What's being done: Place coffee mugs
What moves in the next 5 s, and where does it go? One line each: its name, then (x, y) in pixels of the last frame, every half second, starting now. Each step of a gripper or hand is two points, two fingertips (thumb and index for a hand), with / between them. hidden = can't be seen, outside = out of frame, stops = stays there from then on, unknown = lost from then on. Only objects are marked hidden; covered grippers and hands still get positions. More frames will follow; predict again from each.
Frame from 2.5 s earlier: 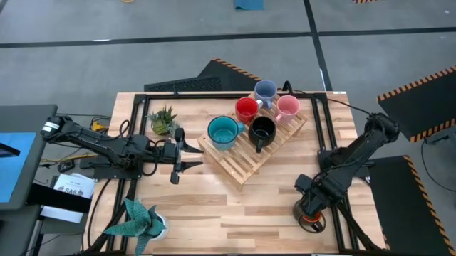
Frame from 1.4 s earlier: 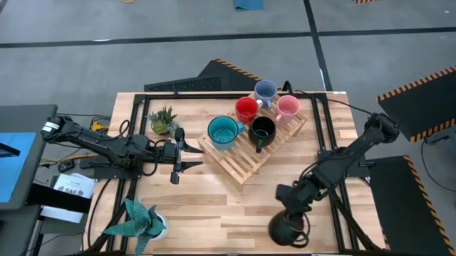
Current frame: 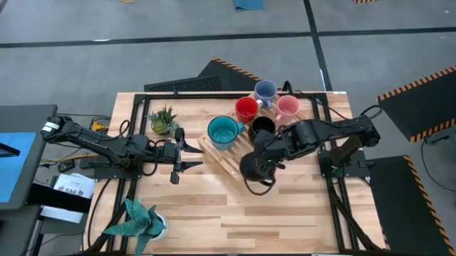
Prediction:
black mug with orange interior: (254, 167) (251, 165) (247, 164) (245, 163) stops
human hand: outside outside outside outside outside (380, 9)/(378, 12) outside outside (450, 16)/(445, 18) (423, 38)/(418, 40) (426, 73)/(419, 74)
robot's right gripper: (264, 156)/(264, 155) (259, 154)/(260, 153) (251, 154)/(254, 150) (249, 151)/(251, 147) (248, 152)/(251, 147) (246, 153)/(252, 143) (248, 152)/(253, 143) (249, 149)/(255, 139) (249, 150)/(254, 140) (263, 165)/(266, 153) (277, 148)/(282, 136)

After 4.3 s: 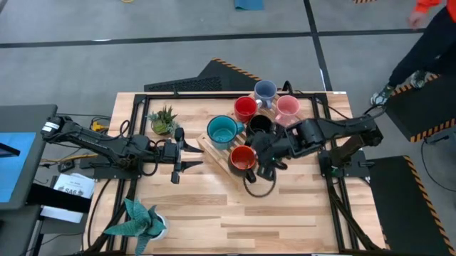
human hand: (420, 26)/(415, 28) (429, 55)/(423, 58) (421, 99)/(415, 99) (422, 183)/(414, 183) (422, 198)/(415, 195) outside outside outside outside outside outside
robot's left gripper: (204, 152)/(203, 161) (204, 152)/(203, 161) (202, 151)/(202, 160) (199, 146)/(199, 155) (195, 143)/(195, 152) (188, 155)/(188, 155) (182, 154)/(182, 154) stops
robot's right gripper: (256, 160)/(259, 149) (270, 154)/(275, 142) (284, 147)/(290, 136) (292, 145)/(298, 135) (290, 156)/(291, 151) (289, 156)/(289, 156) (290, 155)/(290, 155) (289, 152)/(289, 152) (287, 150)/(287, 150) (285, 154)/(285, 154) (285, 154)/(285, 154)

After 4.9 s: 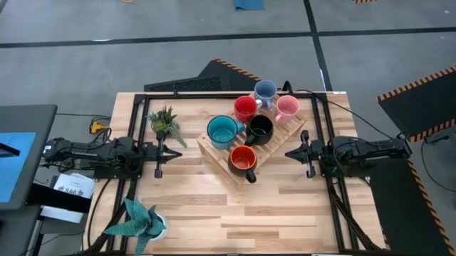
human hand: outside outside outside outside outside (450, 206)/(450, 214) (440, 172)/(439, 178) (423, 114)/(420, 118) (406, 56)/(402, 59) outside outside

